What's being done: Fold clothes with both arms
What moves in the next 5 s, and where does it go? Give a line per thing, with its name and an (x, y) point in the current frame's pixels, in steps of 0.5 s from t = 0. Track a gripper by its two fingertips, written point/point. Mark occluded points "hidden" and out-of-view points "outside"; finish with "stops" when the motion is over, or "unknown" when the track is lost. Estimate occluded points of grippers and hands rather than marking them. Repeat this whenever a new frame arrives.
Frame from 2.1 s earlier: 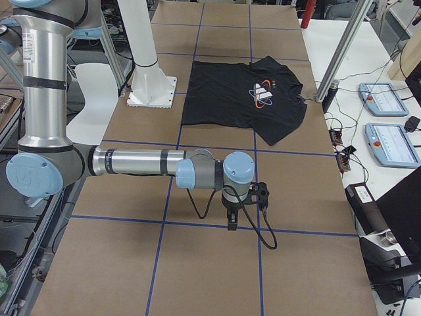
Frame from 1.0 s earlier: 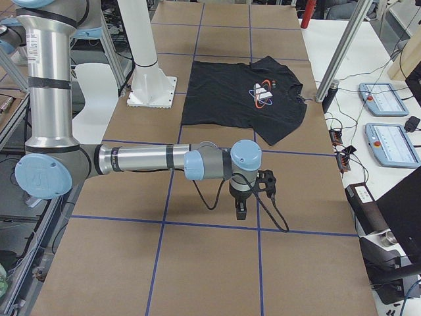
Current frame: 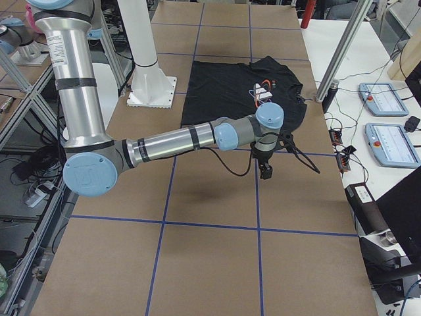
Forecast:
robot's left gripper: outside/(250, 2) (265, 2)/(261, 7) (269, 6)/(265, 11) (269, 9)/(267, 14) stops
robot's right gripper: (255, 158)/(263, 176) (265, 135)/(273, 152) (272, 128)/(281, 142) (273, 128)/(280, 142) (272, 129)/(278, 142) (270, 135)/(276, 146) (270, 137)/(274, 146) (269, 139)/(273, 148) (270, 140)/(273, 145) (272, 140)/(272, 141) (275, 132)/(275, 132)

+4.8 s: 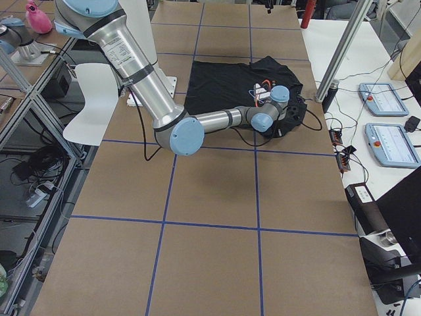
robot's left gripper: (271, 9)/(269, 13) (272, 9)/(269, 13) (272, 8)/(269, 13) (272, 8)/(269, 12) (272, 8)/(270, 12) (272, 7)/(270, 12) (273, 7)/(270, 12) (274, 17)/(272, 21) (275, 37)/(274, 40) (270, 50)/(269, 54) (266, 54)/(266, 58)
robot's right gripper: (274, 135)/(274, 136) (277, 126)/(277, 126) (277, 112)/(277, 112) (276, 100)/(276, 100) (280, 95)/(280, 96) (279, 94)/(280, 95) (279, 85)/(282, 95) (281, 80)/(285, 93) (279, 84)/(282, 99) stops

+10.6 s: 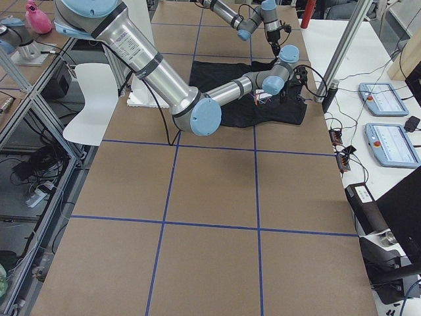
robot's left gripper: (277, 61)/(277, 61) (280, 72)/(280, 72) (279, 74)/(279, 74) (278, 73)/(280, 74) (271, 66)/(274, 68) (251, 54)/(253, 55) (235, 41)/(236, 42) (232, 38)/(233, 38) stops
robot's right gripper: (279, 88)/(281, 102) (279, 88)/(282, 103) (279, 89)/(282, 104) (278, 91)/(280, 105) (270, 94)/(272, 108) (251, 96)/(250, 111) (223, 105)/(222, 119) (204, 108)/(203, 122) (192, 112)/(190, 125) (187, 114)/(185, 126) (186, 115)/(185, 127)

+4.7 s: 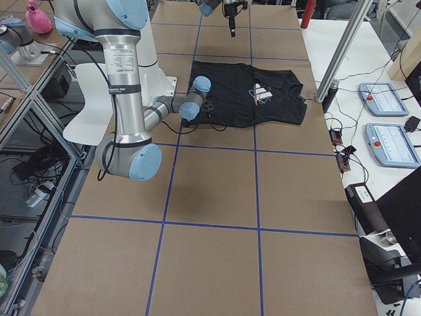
robot's left gripper: (233, 38)/(233, 38) (233, 38)/(233, 38) (233, 38)/(233, 38) (233, 38)/(233, 38) (233, 38)/(233, 38) (233, 38)/(233, 38) (225, 43)/(225, 44) (208, 52)/(208, 55) (198, 57)/(199, 61) (197, 59)/(197, 63) (196, 60)/(196, 64)
robot's right gripper: (187, 114)/(185, 126) (186, 116)/(184, 126) (185, 117)/(184, 126) (184, 118)/(183, 127) (183, 122)/(183, 124) (184, 120)/(184, 121) (185, 115)/(185, 116) (185, 110)/(185, 110) (186, 104)/(186, 105) stops

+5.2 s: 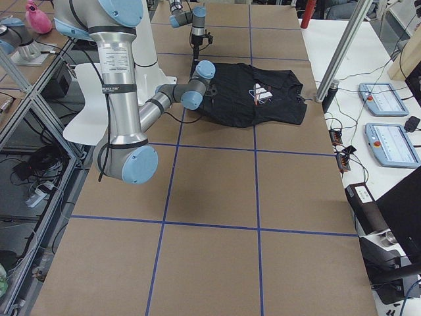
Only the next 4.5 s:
black printed T-shirt: (245, 95) (245, 95) (245, 95) (245, 94) (245, 94) (236, 93) (225, 92) (219, 92) (226, 92) (231, 92)
robot's left gripper: (195, 61)/(195, 65) (193, 62)/(194, 66) (193, 63)/(193, 66) (193, 64)/(193, 66) (193, 64)/(193, 64) (190, 55)/(190, 55) (181, 46)/(181, 46) (174, 45)/(174, 45) (190, 42)/(190, 42) (214, 33)/(214, 33)
robot's right gripper: (187, 103)/(187, 103) (188, 102)/(187, 103) (188, 102)/(188, 102) (188, 102)/(188, 103) (188, 102)/(188, 103) (181, 102)/(181, 103) (169, 108)/(168, 109) (163, 107)/(163, 108) (178, 104)/(178, 105) (204, 96)/(204, 97)

